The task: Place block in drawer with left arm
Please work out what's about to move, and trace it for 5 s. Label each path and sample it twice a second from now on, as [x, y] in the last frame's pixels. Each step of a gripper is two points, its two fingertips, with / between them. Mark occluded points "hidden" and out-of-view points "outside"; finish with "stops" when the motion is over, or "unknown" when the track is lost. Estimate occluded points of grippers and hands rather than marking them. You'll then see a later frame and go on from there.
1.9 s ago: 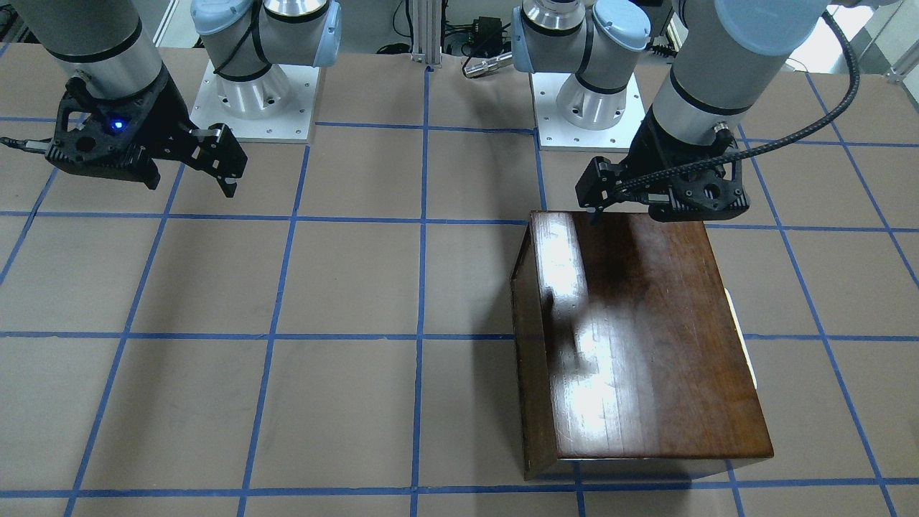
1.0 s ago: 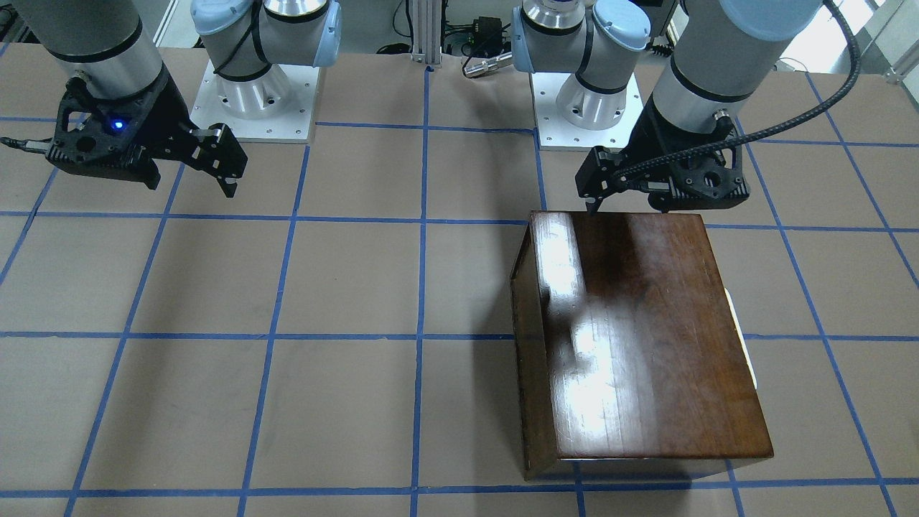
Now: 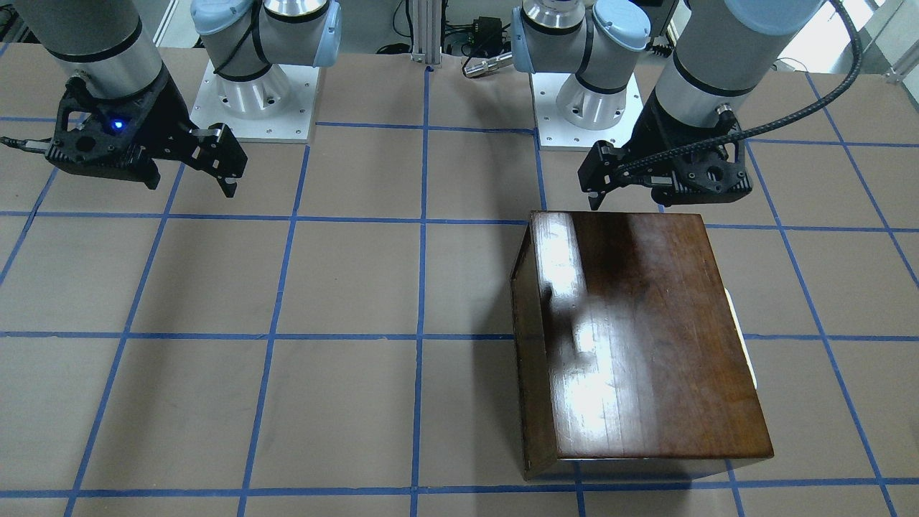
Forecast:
robot's left gripper: [660, 203]/[595, 205] [665, 204]/[599, 208] [695, 215]/[630, 220] [773, 233]/[709, 235] [831, 261]/[772, 258] [842, 301]/[793, 295] [816, 320]/[773, 314] [786, 337]/[742, 328] [775, 344]/[733, 335] [768, 346]/[727, 337] [769, 351]/[728, 341]

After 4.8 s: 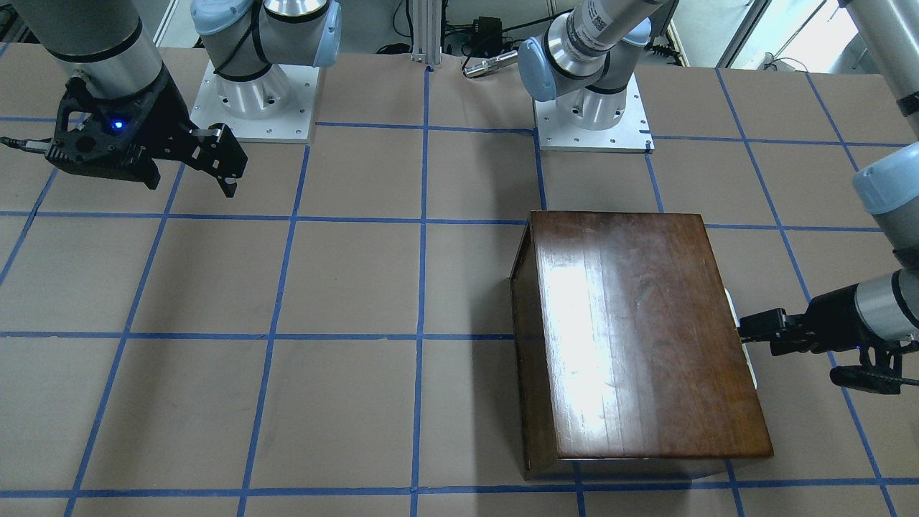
wooden drawer with white handle: [635, 345] [637, 345] [639, 345] [641, 345] [644, 345] [648, 345] [653, 345] [660, 345] [670, 345] [682, 345] [694, 345]
robot's left gripper: [768, 349]/[727, 340] [770, 355]/[729, 344] [776, 359]/[733, 345] [779, 361]/[735, 344] [784, 363]/[739, 344] [790, 368]/[745, 348] [797, 371]/[751, 350] [802, 375]/[756, 353] [814, 380]/[767, 357] [830, 384]/[782, 360] [839, 387]/[790, 362]

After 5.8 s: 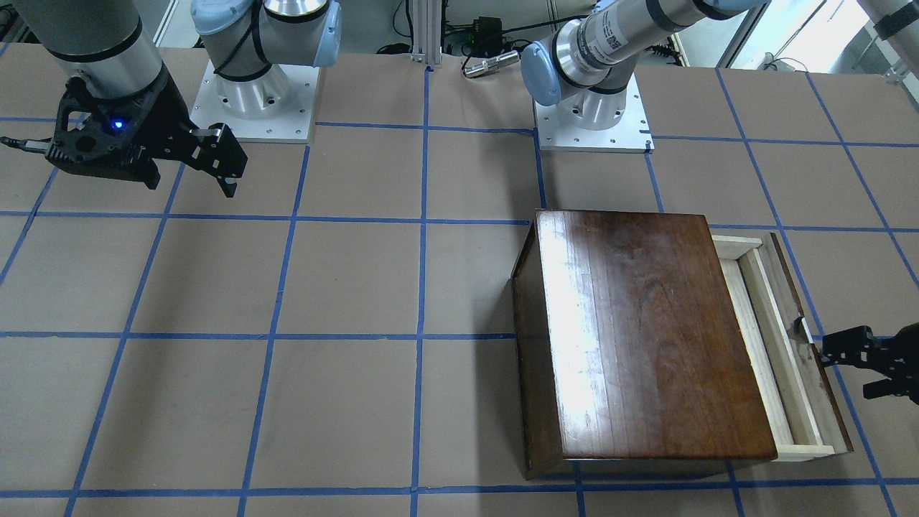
robot's left gripper: [862, 392]/[812, 366] [874, 395]/[823, 369] [886, 396]/[834, 369] [906, 392]/[850, 367] outside/[907, 376] outside outside outside outside outside outside

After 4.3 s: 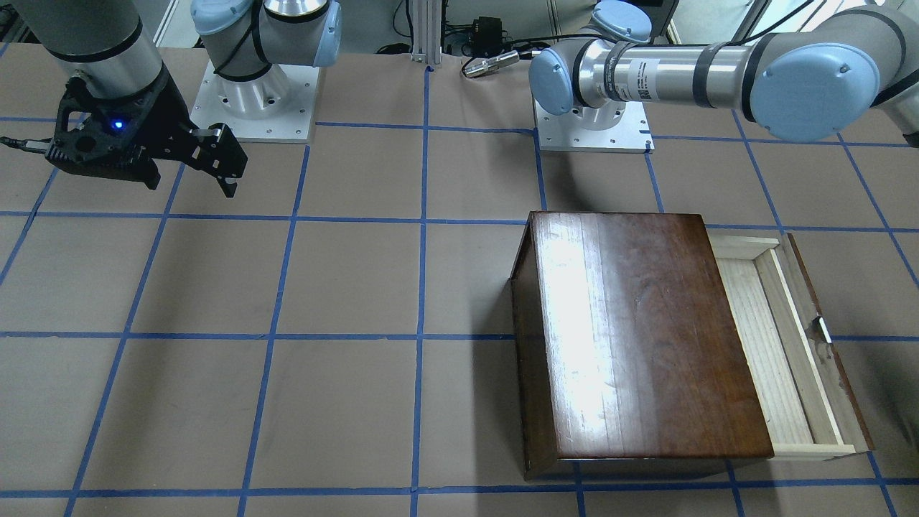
yellow block: hidden hidden hidden hidden hidden [824, 343] [792, 353] [781, 357] [771, 361] stops
robot's left gripper: outside outside outside outside [896, 330]/[861, 329] [834, 334]/[802, 335] [804, 347]/[774, 346] [782, 353]/[753, 351] [777, 354]/[738, 351] [799, 337]/[748, 334] [826, 296]/[767, 297]

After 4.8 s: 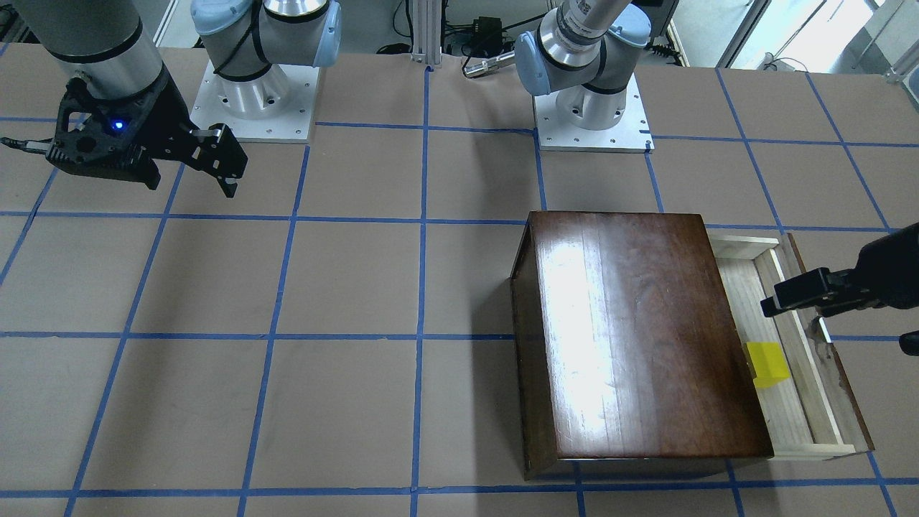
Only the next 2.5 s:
robot's left gripper: [817, 312]/[763, 311] [798, 271]/[730, 276] [733, 247]/[661, 250] [677, 239]/[608, 237] [662, 229]/[594, 225] [659, 227]/[592, 223]

